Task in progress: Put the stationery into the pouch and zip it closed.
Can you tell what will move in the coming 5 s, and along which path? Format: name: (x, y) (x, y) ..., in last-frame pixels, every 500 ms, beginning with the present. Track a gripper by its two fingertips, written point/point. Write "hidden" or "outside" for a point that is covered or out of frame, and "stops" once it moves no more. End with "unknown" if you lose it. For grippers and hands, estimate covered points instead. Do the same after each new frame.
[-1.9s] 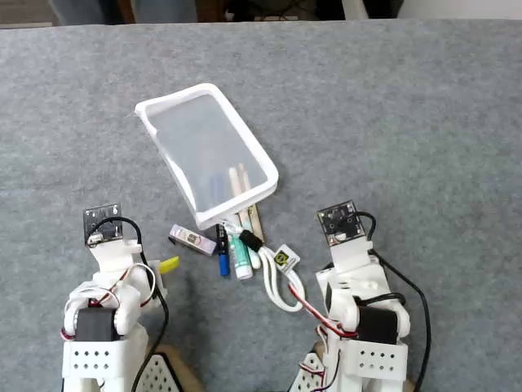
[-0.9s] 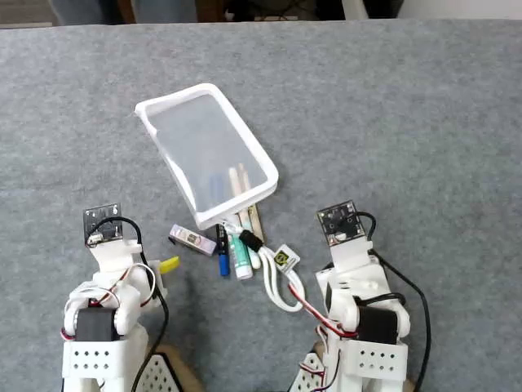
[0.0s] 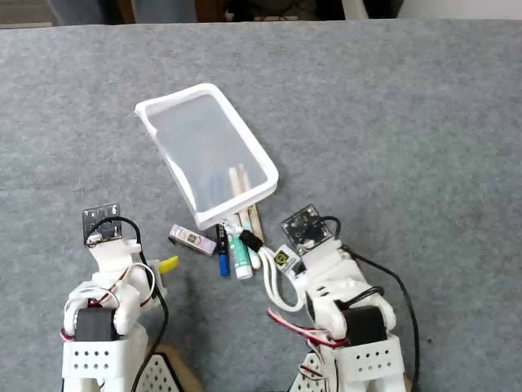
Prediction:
left gripper: (178, 259)/(127, 271) (173, 255)/(125, 270) (169, 251)/(123, 270) (168, 249)/(122, 269) (168, 249)/(122, 269) (169, 252)/(121, 264) (172, 260)/(121, 254) stops
right gripper: (310, 266)/(318, 262) (300, 253)/(308, 249) (290, 240)/(299, 236) (287, 237)/(296, 233) (286, 238)/(295, 234) (282, 235)/(293, 230) (263, 228)/(278, 220) (239, 228)/(258, 216) (233, 229)/(251, 217) (228, 230)/(246, 218) (229, 228)/(242, 220)

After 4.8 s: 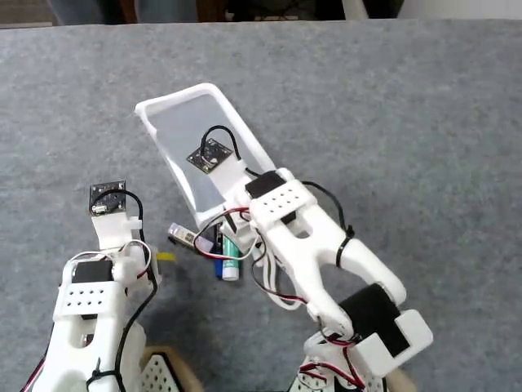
translucent white zip pouch: (207, 154) (207, 154) (206, 153) (205, 157) (205, 161) (204, 165) (203, 166) (201, 166) (201, 167) stops
left gripper: (175, 257)/(124, 254) (175, 257)/(124, 254) (175, 257)/(124, 254) (177, 240)/(120, 241) (180, 223)/(117, 229) (182, 211)/(115, 219) (185, 214)/(116, 222) (187, 218)/(118, 225) (189, 219)/(121, 226) (192, 215)/(124, 223) (182, 207)/(127, 218)
right gripper: (228, 229)/(245, 218) (231, 228)/(237, 223) (232, 226)/(239, 222) (217, 221)/(224, 216) (202, 215)/(209, 209) (190, 210)/(197, 203) (192, 204)/(199, 198) (194, 199)/(200, 193) stops

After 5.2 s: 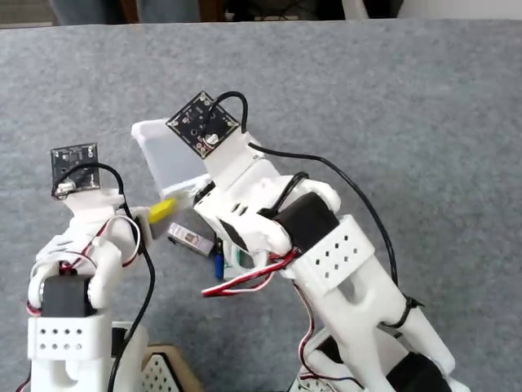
translucent white zip pouch: (196, 162) (185, 163) (181, 167) (183, 168) (183, 170) (184, 172) (185, 174) (187, 175) (183, 173) (182, 171) (189, 169)
left gripper: (175, 203)/(128, 216) (141, 204)/(127, 213) (134, 209)/(126, 212) (134, 210)/(126, 213) (135, 212)/(127, 215) (137, 213)/(128, 217) (139, 214)/(131, 217) (145, 213)/(136, 216) (142, 210)/(134, 213) (140, 206)/(132, 209) (141, 203)/(133, 205)
right gripper: (195, 196)/(201, 190) (200, 195)/(206, 190) (220, 188)/(227, 183) (238, 188)/(245, 182) (236, 202)/(243, 195) (233, 218)/(248, 201) (227, 232)/(265, 181) (210, 226)/(244, 172) (215, 212)/(243, 169) (220, 203)/(243, 170) (224, 203)/(246, 172)

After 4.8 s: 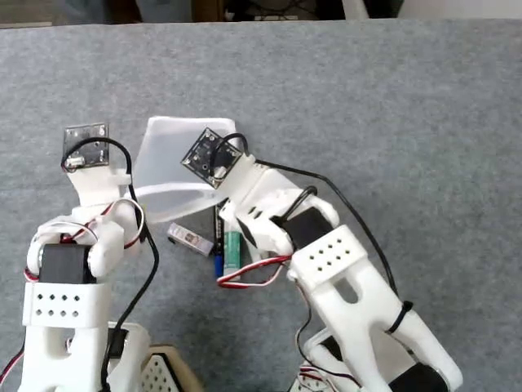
translucent white zip pouch: (184, 169) (197, 168) (185, 163) (174, 164) (179, 166) (184, 168) (182, 168) (181, 167) (179, 188) (185, 198) (172, 196)
left gripper: (139, 203)/(131, 206) (144, 202)/(136, 204) (145, 203)/(136, 206) (135, 205)/(126, 207) (152, 204)/(130, 206) (170, 203)/(133, 205) (150, 201)/(126, 203) (130, 199)/(120, 202) (124, 208)/(115, 211) (130, 213)/(121, 217) (117, 213)/(108, 217)
right gripper: (223, 200)/(243, 173) (226, 208)/(250, 171) (212, 205)/(240, 157) (210, 194)/(232, 155) (214, 197)/(231, 167) (218, 199)/(230, 178) (217, 201)/(231, 178) (216, 204)/(231, 179) (216, 223)/(238, 173) (218, 245)/(246, 174) (237, 240)/(277, 172)

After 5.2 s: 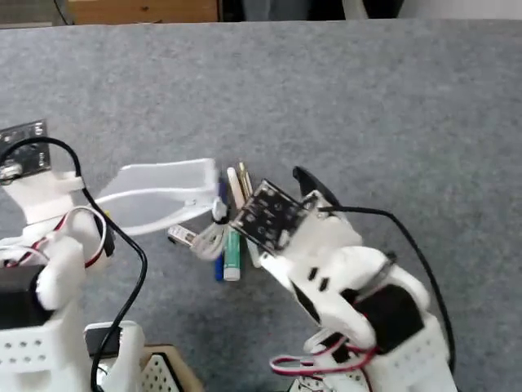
translucent white zip pouch: (160, 195) (127, 191) (123, 191) (119, 192) stops
tan wooden pen: (252, 209) hidden hidden hidden (258, 210) (263, 212) (265, 215) (267, 216) (266, 215) (266, 214) (234, 203)
left gripper: (104, 212)/(96, 216) (72, 214)/(64, 219) (69, 214)/(60, 219) (65, 213)/(57, 218) stops
right gripper: (249, 231)/(296, 169) (243, 208)/(287, 165) (240, 200)/(280, 166) (237, 192)/(273, 167) (233, 185)/(266, 167) (240, 181)/(262, 171) (244, 182)/(260, 175) (246, 186)/(257, 181) (247, 185)/(257, 181) (248, 185)/(257, 181) (214, 180)/(225, 173)

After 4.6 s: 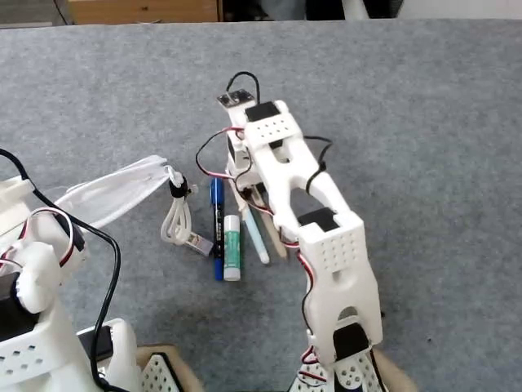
translucent white zip pouch: (115, 192) (115, 192) (115, 192) (115, 192) (133, 191) (151, 190) (159, 191) (151, 194) (145, 196) (139, 190) (132, 184)
tan wooden pen: (266, 214) (226, 200) (186, 187) (147, 173) (153, 159) (159, 145) (164, 136) (165, 132) (155, 149) (123, 209) (119, 208)
left gripper: (62, 213)/(54, 218) (62, 213)/(54, 218) (62, 213)/(54, 218) (62, 213)/(54, 218) (79, 208)/(70, 214) (96, 204)/(86, 209) (104, 202)/(94, 208) (99, 206)/(90, 212) (95, 209)/(86, 215) (86, 210)/(77, 215) (74, 211)/(65, 216)
right gripper: (248, 185)/(257, 180) (206, 179)/(216, 171) (163, 173)/(176, 163) (121, 167)/(135, 154) (131, 148)/(149, 134) (141, 129)/(162, 115) (147, 117)/(171, 103) (147, 116)/(173, 100) (149, 118)/(178, 99) (191, 135)/(223, 113) (242, 152)/(275, 138)

